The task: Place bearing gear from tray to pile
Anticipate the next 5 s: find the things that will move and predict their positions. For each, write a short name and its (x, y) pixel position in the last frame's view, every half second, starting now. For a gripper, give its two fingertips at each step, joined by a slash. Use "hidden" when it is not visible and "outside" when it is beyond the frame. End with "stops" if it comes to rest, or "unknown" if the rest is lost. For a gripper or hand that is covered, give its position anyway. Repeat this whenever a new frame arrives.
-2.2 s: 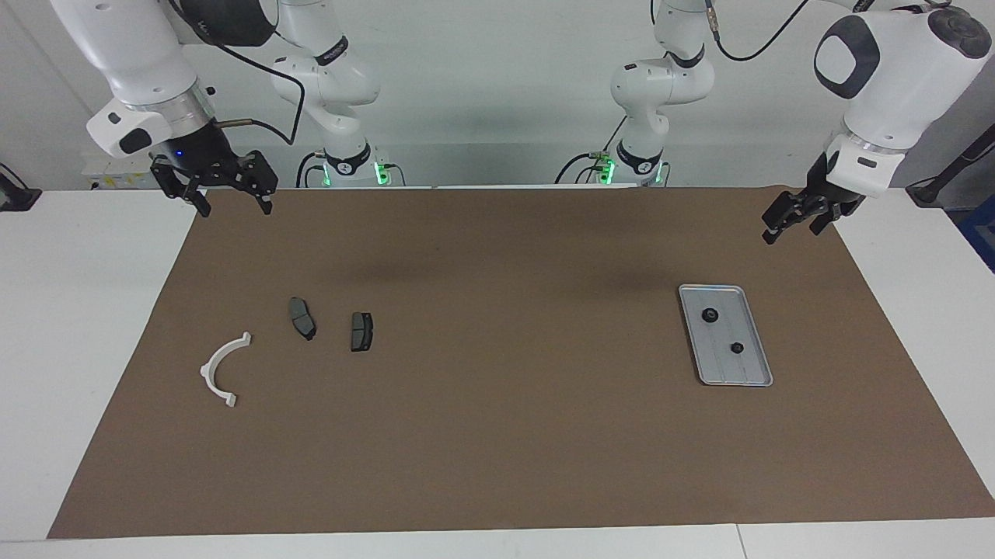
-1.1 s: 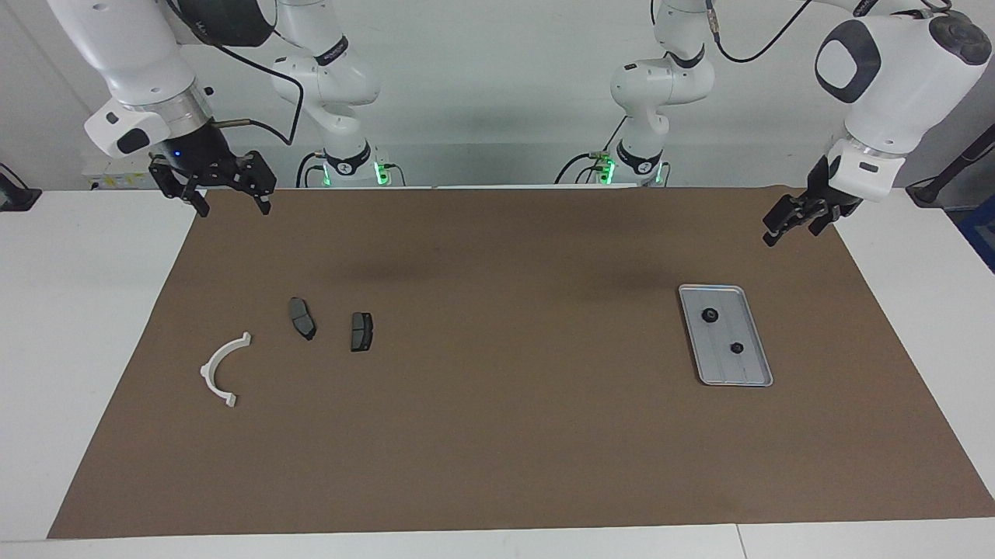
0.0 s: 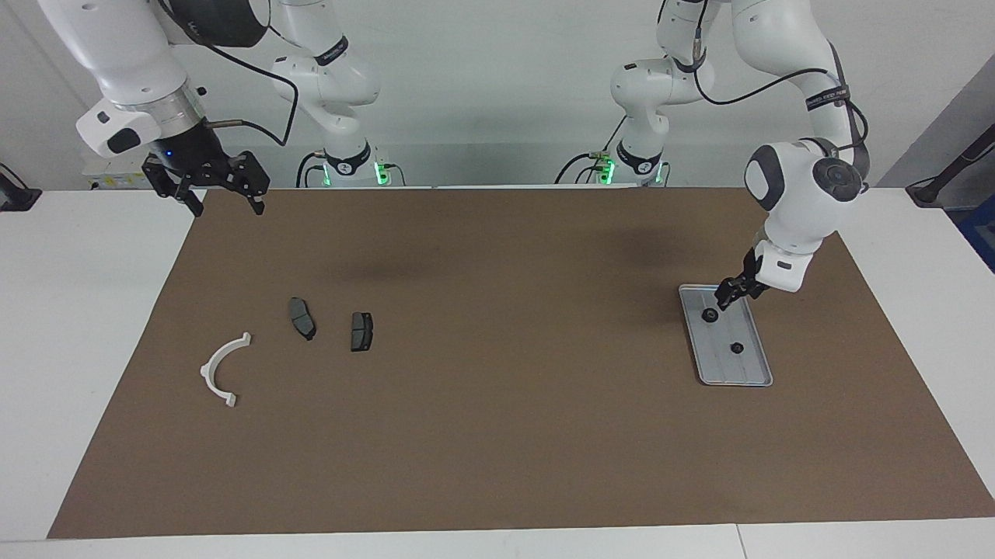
larger black bearing gear: (709, 315) (709, 315) (709, 315) (709, 315) (709, 315) (709, 312) (683, 314) (606, 322) (551, 333) stops
robot's left gripper: (726, 306)/(754, 295) (706, 319)/(734, 308) (703, 322)/(727, 312) (703, 323)/(727, 313) (708, 322)/(720, 317) (713, 320)/(725, 315) (667, 325)/(679, 318) (584, 335)/(596, 326) (561, 344)/(573, 335) (558, 344)/(570, 335) (553, 348)/(575, 332)
robot's right gripper: (202, 212)/(258, 210) (202, 211)/(258, 211) (196, 212)/(252, 212) (194, 214)/(250, 214) (192, 215)/(249, 216) (192, 218)/(249, 218) (192, 219)/(248, 220) (188, 227)/(245, 228) (185, 253)/(241, 254) (190, 318)/(248, 316) (272, 380)/(330, 376)

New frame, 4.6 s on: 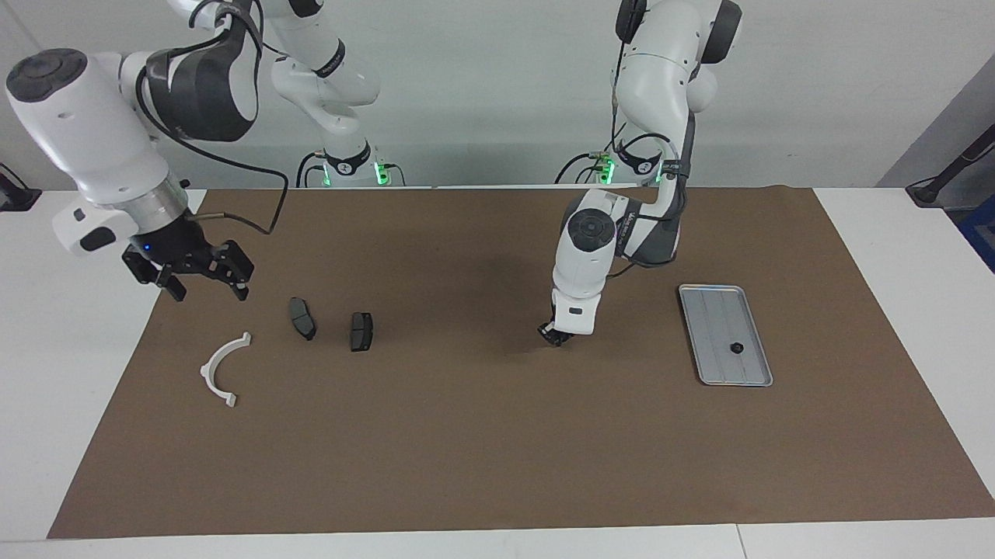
robot's left gripper: (558, 344)/(569, 335) (553, 349)/(574, 332) (598, 355)/(618, 335) (687, 342)/(710, 325) (736, 343)/(758, 333) (738, 347)/(757, 339) (735, 350)/(753, 342) (733, 350)/(747, 344) stops
robot's right gripper: (195, 332)/(254, 330) (289, 385)/(347, 381) (353, 380)/(408, 371) (424, 362)/(476, 352) (487, 337)/(534, 328) (513, 316)/(556, 307) (525, 310)/(567, 302) (527, 322)/(567, 314) (541, 322)/(581, 313) (541, 336)/(580, 327) (544, 342)/(580, 333)

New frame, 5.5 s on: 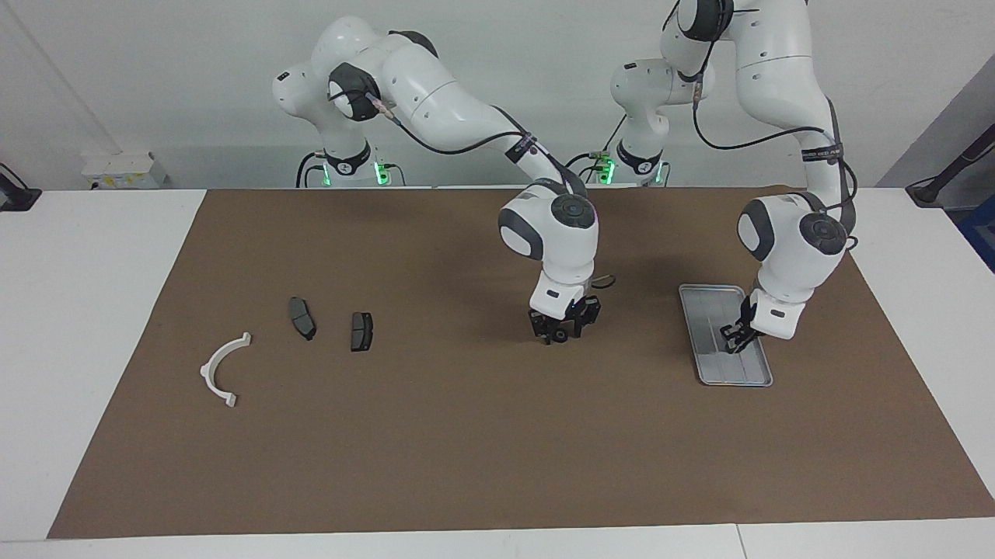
larger black bearing gear: (560, 335) (560, 335) (525, 342) (480, 351) (347, 364) (263, 366) (263, 360) (269, 361) (277, 365) (282, 372) (284, 378)
smaller black bearing gear: (737, 348) (735, 347) (709, 341) (677, 335) (582, 319) (504, 322) (485, 329) (492, 333) (504, 334) stops
robot's left gripper: (733, 350)/(742, 346) (732, 348)/(741, 344) (725, 343)/(734, 338) (673, 338)/(680, 330) (555, 323)/(561, 315) (490, 330)/(497, 322) (493, 336)/(499, 329) (502, 339)/(508, 332) (510, 350)/(528, 325) (582, 332)/(601, 297) (685, 271)/(714, 241)
robot's right gripper: (547, 343)/(577, 336) (556, 343)/(570, 339) (544, 353)/(559, 350) (462, 359)/(481, 357) (296, 372)/(318, 371) (237, 370)/(258, 370) (258, 363)/(277, 362) (260, 367)/(278, 367) (267, 370)/(284, 369) (271, 379)/(288, 378) (273, 383)/(290, 382)

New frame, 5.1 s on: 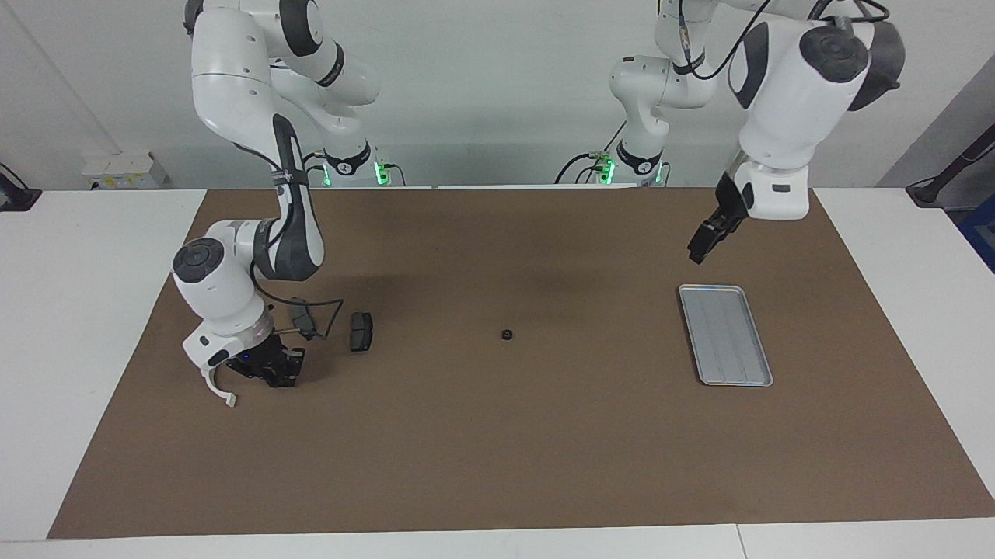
robot's left gripper: (694, 263)/(723, 234) (764, 202)/(802, 182) (781, 181)/(825, 169) (775, 209)/(819, 198) stops
robot's right gripper: (274, 383)/(290, 382) (273, 383)/(292, 383) (263, 377)/(299, 376) (290, 358)/(329, 355) (400, 348)/(439, 340) (458, 342)/(492, 334) (489, 336)/(520, 329) stops

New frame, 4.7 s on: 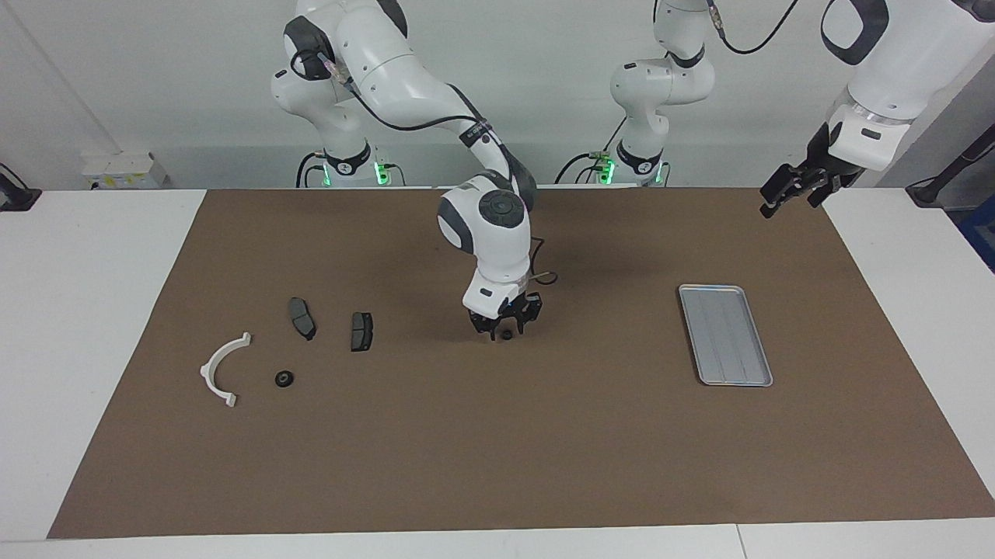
smaller black bearing gear: (507, 334) (507, 334) (507, 334) (507, 334) (503, 337) (487, 350) (415, 368) (352, 374) (318, 376) (321, 373) (323, 370)
robot's right gripper: (493, 338)/(519, 332) (493, 339)/(519, 333) (497, 337)/(522, 331) (495, 340)/(520, 334) (502, 339)/(513, 337) (486, 352)/(497, 350) (403, 375)/(415, 373) (313, 385)/(326, 383) (320, 380)/(332, 378) stops

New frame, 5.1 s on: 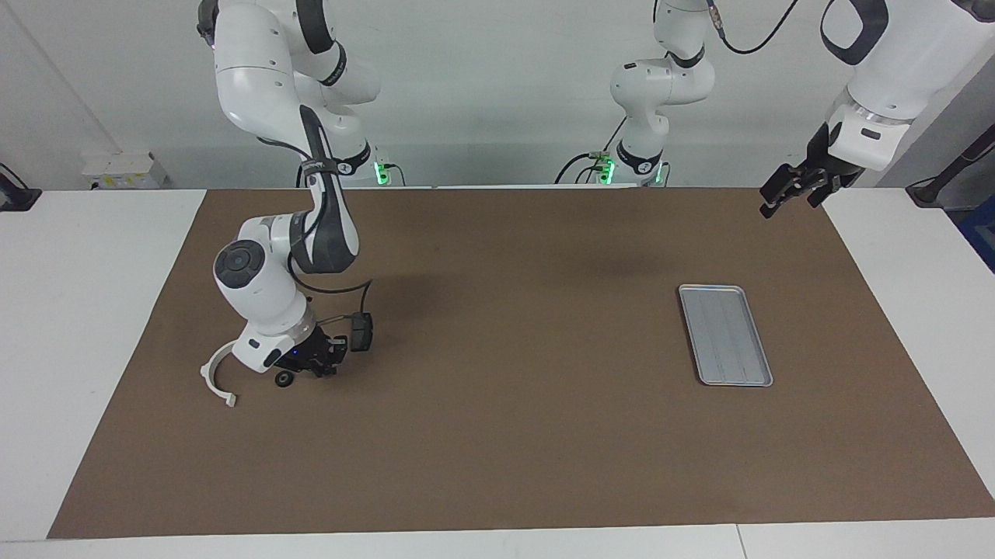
robot's right gripper: (317, 374)/(329, 371) (313, 375)/(324, 373) (307, 376)/(334, 370) (271, 363)/(320, 353) (225, 308)/(281, 300) (197, 252)/(256, 248) (199, 236)/(258, 235) (205, 224)/(266, 222) (198, 213)/(257, 213) (194, 213)/(253, 212) (188, 213)/(249, 213)

